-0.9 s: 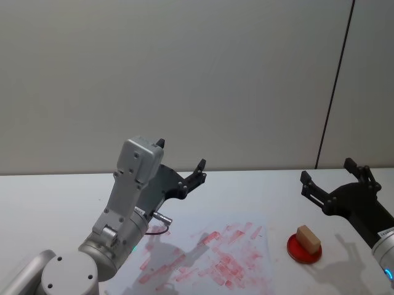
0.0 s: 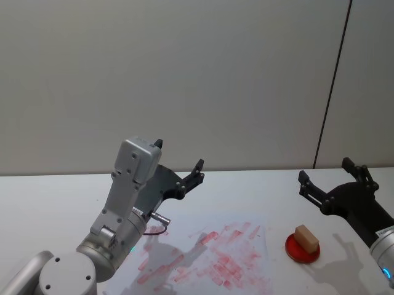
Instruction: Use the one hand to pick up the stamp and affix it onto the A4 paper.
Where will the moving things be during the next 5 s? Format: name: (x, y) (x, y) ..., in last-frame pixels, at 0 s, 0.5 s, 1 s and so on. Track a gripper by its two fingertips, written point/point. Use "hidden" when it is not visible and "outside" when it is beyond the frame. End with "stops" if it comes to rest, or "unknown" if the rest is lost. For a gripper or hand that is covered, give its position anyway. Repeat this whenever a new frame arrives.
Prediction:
robot's right gripper: (302, 171)/(342, 158) (302, 171)/(342, 158) (302, 171)/(343, 158) (320, 174)/(362, 163) (328, 196)/(370, 186) (318, 221)/(357, 208) (310, 230)/(347, 216) (298, 236)/(334, 221) (290, 238)/(324, 223) (292, 235)/(313, 225) (299, 232)/(306, 228)

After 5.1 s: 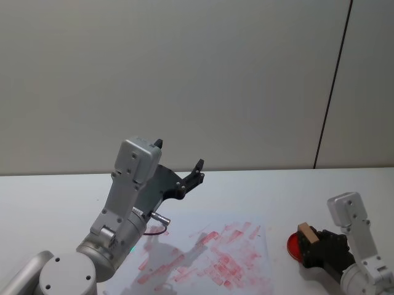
wooden stamp block: (308, 237) (294, 216) (268, 218) (257, 234) (251, 245) (252, 248) (253, 234) (280, 197) (305, 209) (313, 221) (311, 231)
robot's right gripper: (298, 231)/(306, 227) (285, 210)/(293, 207) (258, 213)/(265, 209) (245, 232)/(252, 227) (240, 243)/(247, 239) (242, 245)/(249, 241) (244, 229)/(251, 226) (271, 190)/(280, 187) (299, 202)/(307, 200) (305, 215)/(313, 213) (303, 224)/(311, 222)

